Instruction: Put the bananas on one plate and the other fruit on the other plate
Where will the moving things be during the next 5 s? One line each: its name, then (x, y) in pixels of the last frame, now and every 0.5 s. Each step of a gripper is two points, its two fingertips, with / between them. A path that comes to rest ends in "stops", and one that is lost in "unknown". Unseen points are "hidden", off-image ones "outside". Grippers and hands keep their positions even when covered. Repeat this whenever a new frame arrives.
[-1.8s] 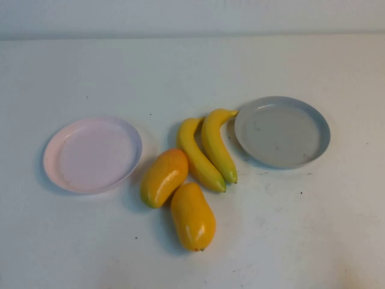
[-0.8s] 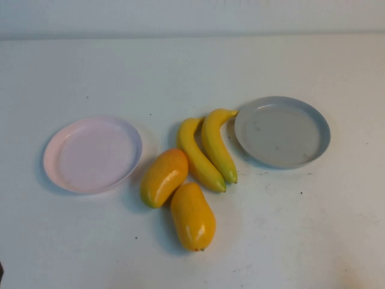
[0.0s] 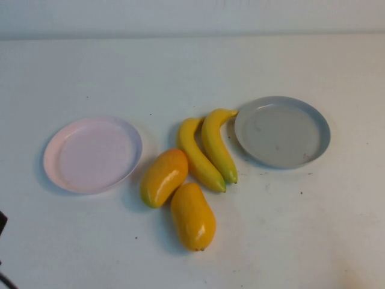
yellow mango: (193, 217) (193, 217) (193, 217) (193, 217) (193, 217) (192, 218) (189, 219) (171, 201) (119, 168) (79, 158) (82, 152)
orange mango with green tip: (164, 178) (164, 178) (164, 178) (164, 178) (164, 178) (164, 178) (163, 178) (163, 178) (160, 174) (160, 168) (170, 169)
robot's left gripper: outside (62, 204)/(62, 204) (169, 190)/(169, 190) (204, 186)/(214, 190) (181, 191)/(224, 199) (178, 206)/(220, 214) (174, 213)/(214, 222) (179, 207)/(209, 217) (87, 148)/(117, 153) (65, 150)/(102, 157) (110, 118)/(150, 125)

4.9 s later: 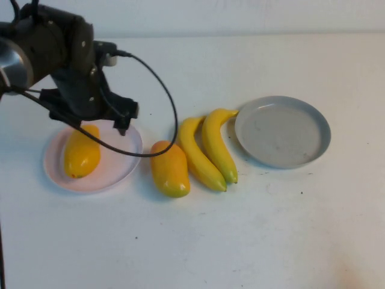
orange mango with green tip: (170, 169) (171, 169) (170, 170) (169, 161) (148, 143) (120, 144) (122, 146) stops
robot's left gripper: (85, 126)/(124, 131) (149, 150)/(187, 155) (154, 166)/(191, 169) (158, 168)/(189, 171) (124, 121)/(155, 125) (105, 140)/(140, 145) (122, 118)/(160, 124) (143, 125)/(151, 127) (97, 165)/(97, 165) (80, 182)/(81, 182) (3, 185)/(3, 185)

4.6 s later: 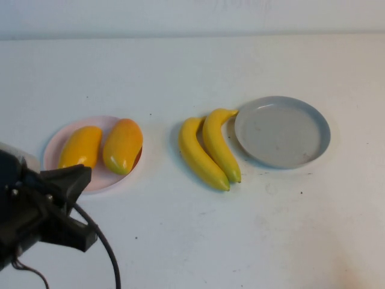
robot's left gripper: (87, 176)/(87, 176) outside outside outside stops
robot's right gripper: outside outside outside outside outside outside outside (325, 173)/(325, 173) (223, 141)/(223, 141) (210, 137)/(227, 130) (213, 150)/(230, 144)

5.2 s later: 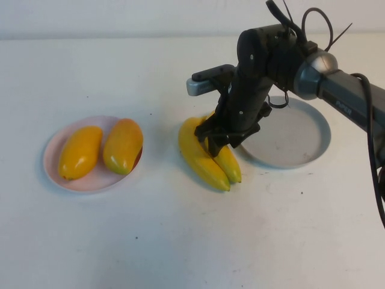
yellow banana: (200, 155) (198, 154) (198, 154) (198, 154) (198, 154) (198, 154) (198, 154) (198, 154) (197, 154) (197, 154) (197, 130)
yellow banana: (220, 144) (220, 140) (241, 133) (277, 123) (296, 118) (292, 122) (288, 126) stops
robot's right gripper: (213, 152)/(230, 146) (215, 161)/(229, 155) (241, 107)/(258, 103) (287, 126)/(304, 126) (282, 135)/(304, 134) (220, 151)/(239, 143) (191, 175)/(206, 161) (197, 179)/(208, 169) (194, 164)/(212, 149) (194, 178)/(212, 162) (193, 162)/(206, 154)

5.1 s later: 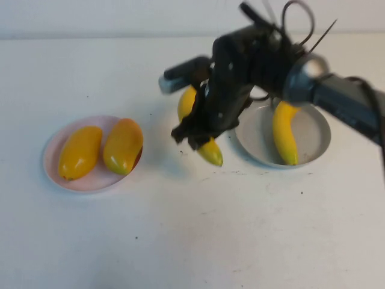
yellow banana: (197, 123) (261, 111) (263, 128) stops
robot's right gripper: (194, 143)/(209, 135) (252, 124)/(268, 121) (249, 137)/(270, 133) (268, 126)/(271, 125) (372, 203)/(372, 203) outside outside outside outside stops

